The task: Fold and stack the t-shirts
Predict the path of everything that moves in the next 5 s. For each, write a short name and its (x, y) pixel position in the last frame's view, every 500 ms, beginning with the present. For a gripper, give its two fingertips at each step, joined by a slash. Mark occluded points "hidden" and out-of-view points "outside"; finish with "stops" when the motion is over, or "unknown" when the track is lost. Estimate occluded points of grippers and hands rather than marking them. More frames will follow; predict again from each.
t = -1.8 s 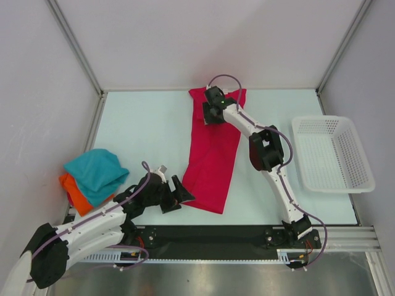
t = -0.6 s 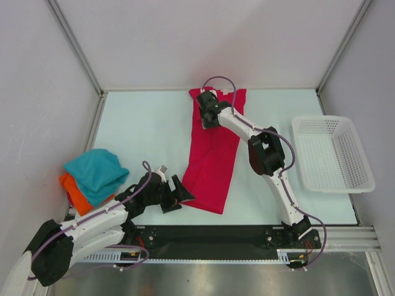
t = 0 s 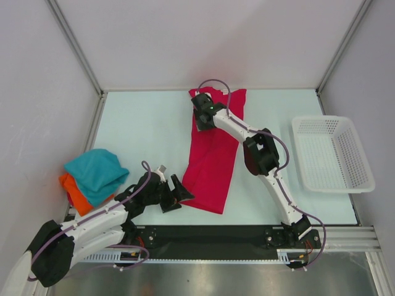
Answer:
robot's left gripper: (181, 205)/(193, 196) (181, 205)/(193, 196) (181, 205)/(193, 196) (181, 204)/(193, 196) (181, 204)/(193, 195) (183, 197)/(197, 189) (182, 184)/(196, 175) (181, 184)/(195, 176) (179, 195)/(192, 186) (183, 195)/(193, 188) (182, 200)/(185, 199)
robot's right gripper: (203, 130)/(212, 127) (203, 130)/(209, 129) (207, 130)/(207, 130) (211, 129)/(211, 129) (212, 128)/(220, 127) (213, 134)/(224, 133) (217, 172)/(228, 170) (216, 190)/(228, 188) (216, 203)/(229, 201) (211, 206)/(224, 205) (213, 210)/(223, 209)

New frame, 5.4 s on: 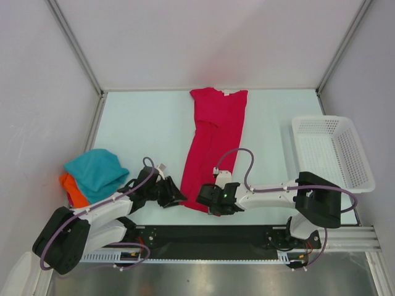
red t-shirt: (215, 150) (215, 150) (215, 150) (215, 150) (214, 155) (215, 148) (217, 138) stops
robot's left gripper: (181, 202)/(187, 199) (181, 202)/(188, 198) (189, 197)/(194, 194) (191, 197)/(191, 197) (187, 202)/(187, 202) (194, 186)/(194, 186) (209, 140)/(209, 140) (205, 144)/(214, 135) (202, 144)/(213, 133) (188, 173)/(201, 163) (186, 172)/(199, 164)
robot's right gripper: (213, 209)/(223, 209) (213, 209)/(223, 209) (212, 209)/(222, 208) (214, 208)/(214, 208) (217, 218)/(217, 218) (227, 190)/(227, 190) (237, 147)/(237, 147) (238, 136)/(245, 136) (238, 139)/(246, 139) (227, 170)/(236, 169) (231, 175)/(239, 174)

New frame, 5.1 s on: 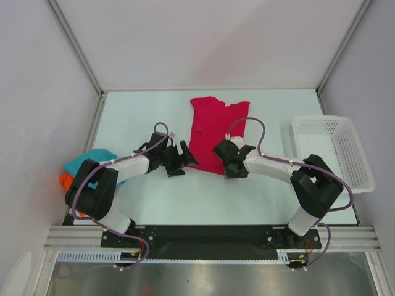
red t-shirt: (217, 136) (217, 136) (217, 136) (217, 136) (216, 138) (211, 150) (207, 152) (208, 143) stops
robot's left gripper: (185, 172)/(198, 164) (180, 161)/(196, 154) (183, 159)/(197, 152) (189, 163)/(194, 160) (194, 168)/(194, 168) (184, 178)/(184, 178) (181, 175)/(181, 175) (186, 122)/(186, 122) (179, 134)/(193, 127) (176, 137)/(191, 130) (173, 166)/(187, 159)
robot's right gripper: (231, 175)/(240, 175) (230, 172)/(239, 172) (232, 172)/(240, 171) (231, 171)/(237, 171) (233, 173)/(233, 173) (234, 184)/(234, 184) (232, 171)/(232, 171) (232, 129)/(232, 129) (230, 132)/(239, 132) (219, 128)/(229, 127) (202, 120)/(211, 119)

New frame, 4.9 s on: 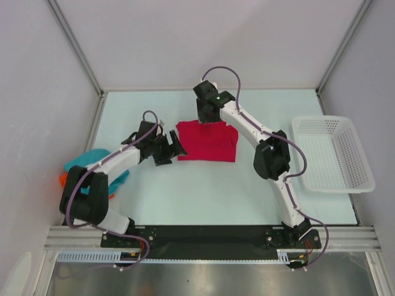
red t-shirt: (208, 141) (208, 141) (208, 141) (208, 141) (208, 141) (208, 141) (208, 140) (208, 139) (210, 139) (214, 137) (215, 135)
robot's left gripper: (172, 162)/(187, 154) (170, 167)/(185, 161) (166, 175)/(181, 169) (163, 180)/(179, 173) (162, 183)/(177, 176) (161, 184)/(177, 178) (161, 184)/(177, 177) (169, 158)/(183, 147) (178, 154)/(180, 139) (193, 151)/(193, 137) (205, 150)/(205, 150)
robot's right gripper: (204, 122)/(213, 121) (209, 120)/(218, 120) (212, 124)/(220, 124) (218, 119)/(226, 120) (194, 115)/(202, 114) (196, 139)/(204, 137) (201, 130)/(209, 129) (209, 124)/(221, 123) (213, 148)/(224, 147) (209, 146)/(220, 144) (215, 141)/(227, 140)

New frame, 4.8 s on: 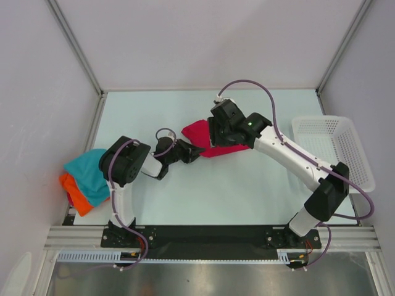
red t-shirt: (215, 136) (215, 134) (118, 135) (97, 158) (107, 172) stops
robot's left gripper: (205, 150)/(205, 148) (198, 140)/(198, 140) (110, 113)/(110, 113) (114, 152)/(114, 152) (117, 166)/(124, 149) (113, 169)/(118, 150) (105, 182)/(106, 162) (96, 123)/(107, 110) (163, 128)/(180, 131) (194, 134)/(212, 144) (192, 121)/(211, 130)
robot's right gripper: (212, 143)/(224, 142) (225, 135)/(237, 134) (220, 142)/(232, 141) (215, 151)/(226, 149) (213, 157)/(224, 155) (214, 157)/(225, 155) (221, 158)/(232, 157) (212, 162)/(223, 160) (208, 157)/(219, 155) (214, 146)/(226, 145) (211, 131)/(223, 131)

